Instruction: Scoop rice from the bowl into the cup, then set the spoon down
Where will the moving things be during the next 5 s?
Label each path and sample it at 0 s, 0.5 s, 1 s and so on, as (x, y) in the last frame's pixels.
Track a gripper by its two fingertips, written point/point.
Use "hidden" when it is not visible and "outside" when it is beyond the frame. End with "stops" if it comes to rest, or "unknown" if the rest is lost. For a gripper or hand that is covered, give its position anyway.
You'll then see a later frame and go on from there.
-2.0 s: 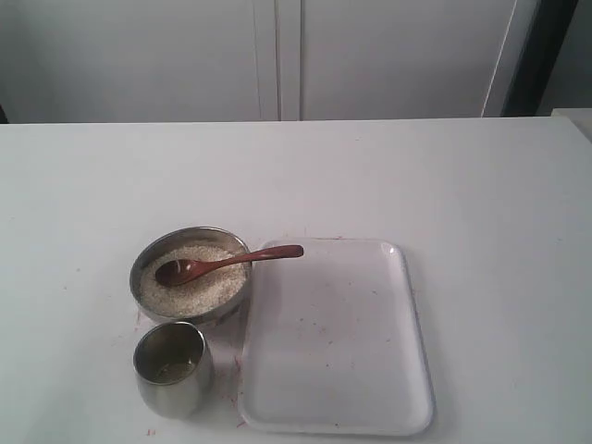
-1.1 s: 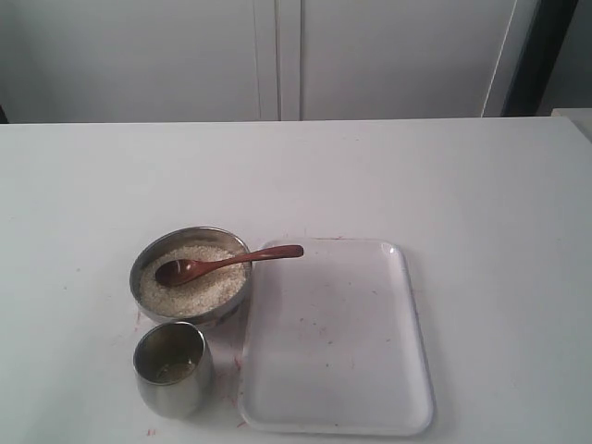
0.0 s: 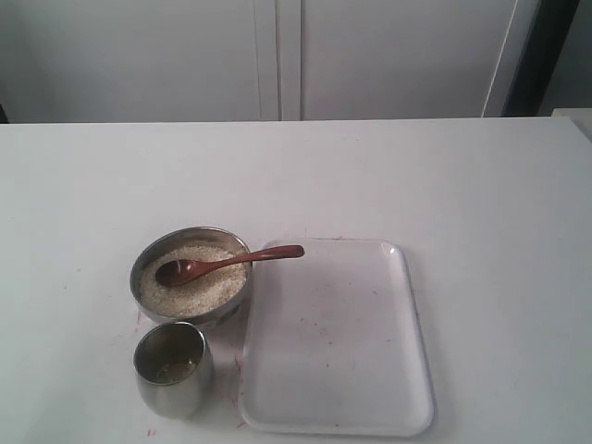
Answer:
brown wooden spoon: (228, 264) (228, 264) (228, 264) (228, 264) (228, 264) (228, 264) (228, 264) (228, 264) (227, 264) (231, 253) (262, 208)
robot's right gripper: outside (514, 159)/(514, 159) (392, 159)/(392, 158) (316, 231)/(316, 231) (285, 238)/(287, 207) (283, 268)/(280, 225) (276, 279)/(273, 237) (266, 289)/(266, 248) (264, 280)/(264, 266) (264, 263)/(265, 250) (291, 221)/(296, 204)

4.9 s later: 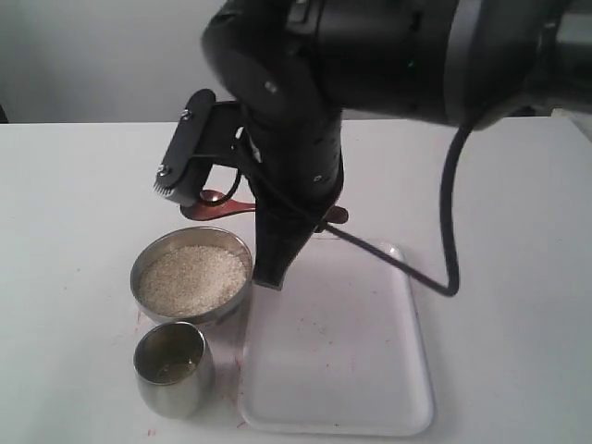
brown wooden spoon: (262, 208) hidden hidden (242, 254) hidden hidden (258, 249) (247, 296) (242, 328) (246, 339) hidden
robot's right gripper: (297, 232)/(302, 215) (273, 204)/(272, 187) (302, 236)/(298, 221) (291, 244)/(287, 230) (285, 273)/(283, 258) (281, 280)/(284, 265) (296, 271)/(302, 256) (299, 303)/(305, 282) (294, 375)/(297, 351) (289, 354)/(292, 332) (293, 343)/(293, 322)

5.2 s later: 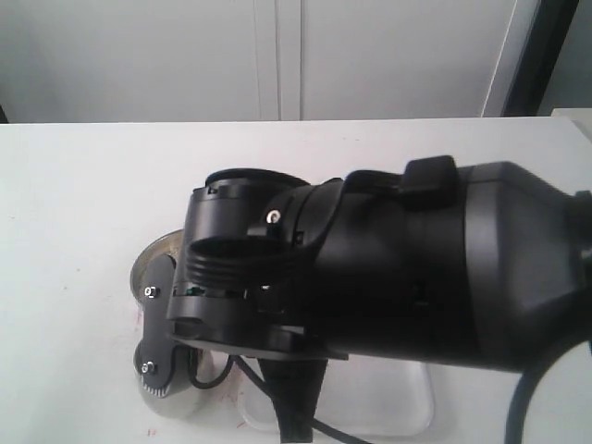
robot's right gripper: (299, 330)/(298, 309) (308, 309)/(305, 290) (300, 303)/(295, 284) (294, 292)/(288, 274) (294, 266)/(285, 249) (292, 258)/(282, 242) (280, 254)/(269, 240) (273, 229)/(259, 216) (266, 232)/(252, 219) (267, 225)/(253, 212) (268, 230)/(255, 215)

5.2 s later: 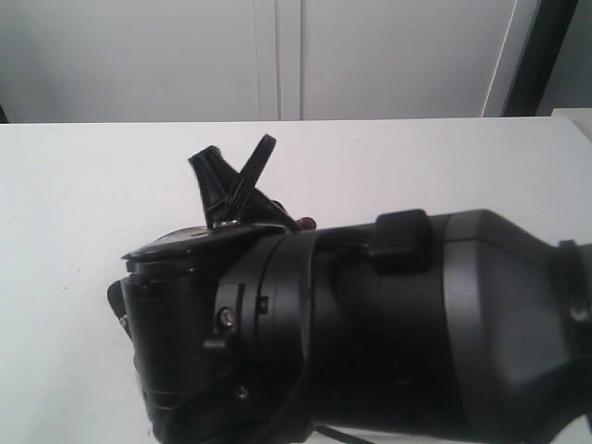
brown wooden spoon: (245, 276) hidden (381, 335) (345, 304) (328, 310) (324, 327) stops
robot's right gripper: (280, 249)/(270, 233) (343, 255)/(353, 237) (392, 383)/(413, 376) (341, 299)/(360, 300) (326, 365)/(342, 365) (319, 370)/(340, 368) (320, 367)/(345, 362) (373, 375)/(373, 374) outside (374, 423)/(374, 422) (404, 258)/(404, 258)

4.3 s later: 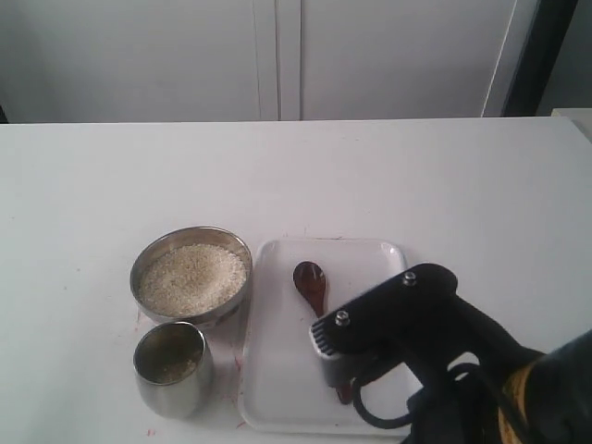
robot's right gripper: outside (342, 308)/(342, 308) (557, 229)/(558, 229) outside outside outside stops

